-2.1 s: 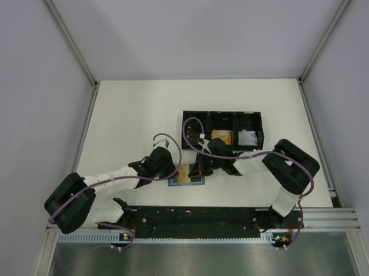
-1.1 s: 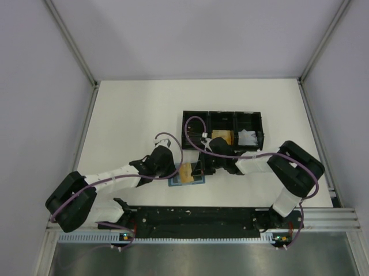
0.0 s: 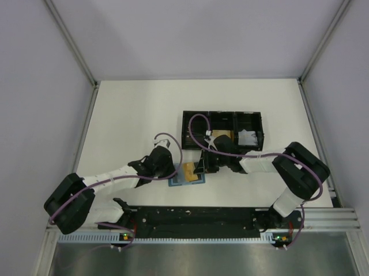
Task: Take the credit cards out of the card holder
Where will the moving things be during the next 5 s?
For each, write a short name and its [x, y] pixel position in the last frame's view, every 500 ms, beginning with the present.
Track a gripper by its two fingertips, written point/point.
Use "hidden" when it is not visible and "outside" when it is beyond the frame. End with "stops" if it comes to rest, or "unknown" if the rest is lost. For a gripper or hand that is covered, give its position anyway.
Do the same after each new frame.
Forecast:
gold credit card: [190, 171] [187, 172] [185, 172] [187, 172] [191, 171] [204, 158] [214, 148] [221, 139] stops
robot's left gripper: [176, 173]/[176, 173] [176, 174]/[176, 174] [175, 176]/[175, 176] [180, 176]/[180, 176] [181, 177]/[181, 177] [172, 175]/[174, 175] [142, 138]/[162, 139] [122, 140]/[145, 141] stops
robot's right gripper: [195, 172]/[197, 172] [192, 171]/[193, 172] [191, 171]/[193, 172] [191, 171]/[193, 171] [193, 172]/[193, 172] [208, 161]/[208, 161] [220, 137]/[220, 137] [220, 135]/[220, 135] [225, 133]/[225, 133] [226, 134]/[226, 134] [225, 139]/[225, 139]

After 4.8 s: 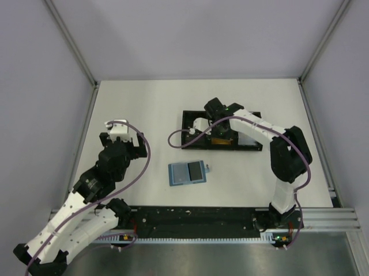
robot's left gripper: [120, 139]/[143, 139] [120, 139]/[143, 139] [120, 139]/[143, 139] [137, 141]/[158, 143] [169, 162]/[183, 160] [181, 166]/[192, 164] [185, 170]/[190, 169] [186, 171]/[191, 170] [188, 172]/[191, 171] [187, 173]/[190, 172] [187, 174]/[187, 174]
robot's right gripper: [225, 138]/[225, 138] [223, 138]/[223, 137] [222, 130]/[224, 122] [216, 130]/[227, 123] [203, 155]/[212, 152] [197, 161]/[199, 160] [200, 166]/[200, 166] [202, 168]/[202, 168] [201, 168]/[201, 168] stops

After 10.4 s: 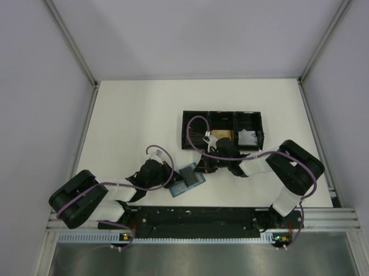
blue card holder: [186, 179] [186, 179] [186, 179] [185, 178] [185, 177] [185, 176] [187, 174] stops
robot's left gripper: [185, 178]/[185, 178] [184, 179]/[184, 178] [185, 178]/[185, 178] [186, 175]/[186, 175] [186, 174]/[186, 174] [188, 172]/[188, 172] stops

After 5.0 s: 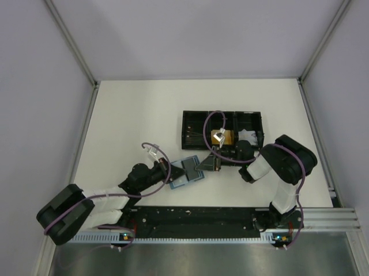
blue card holder: [185, 172] [183, 169] [181, 166] [184, 170] [186, 174] [188, 179] stops
black credit card: [190, 169] [189, 166] [188, 164] [188, 167] [190, 172] [193, 176] [195, 179] [194, 179] [192, 178] stops
robot's left gripper: [187, 170]/[187, 170] [186, 169]/[186, 169] [183, 165]/[183, 165] [184, 168]/[184, 168] [187, 178]/[187, 178] [191, 180]/[191, 180] [191, 179]/[191, 179] [190, 179]/[190, 179] [186, 179]/[186, 179] stops
robot's right gripper: [196, 168]/[197, 167] [196, 168]/[196, 168] [198, 169]/[198, 169] [199, 171]/[199, 172] [199, 168]/[200, 168] [196, 169]/[197, 169] [198, 172]/[198, 172] [198, 170]/[198, 170] [199, 169]/[199, 169] [203, 173]/[203, 173] [199, 178]/[199, 178]

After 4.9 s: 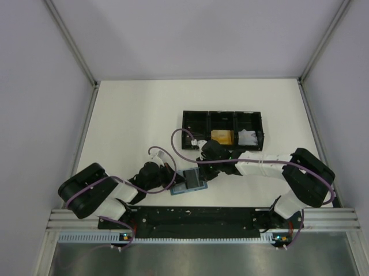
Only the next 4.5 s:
robot's right gripper: [199, 179]/[199, 179] [197, 177]/[197, 177] [197, 176]/[197, 176] [196, 175]/[196, 175] [196, 175]/[196, 175] [196, 175]/[196, 175] [199, 175]/[199, 175] [198, 176]/[198, 176] [194, 175]/[198, 173] [195, 173]/[196, 172]

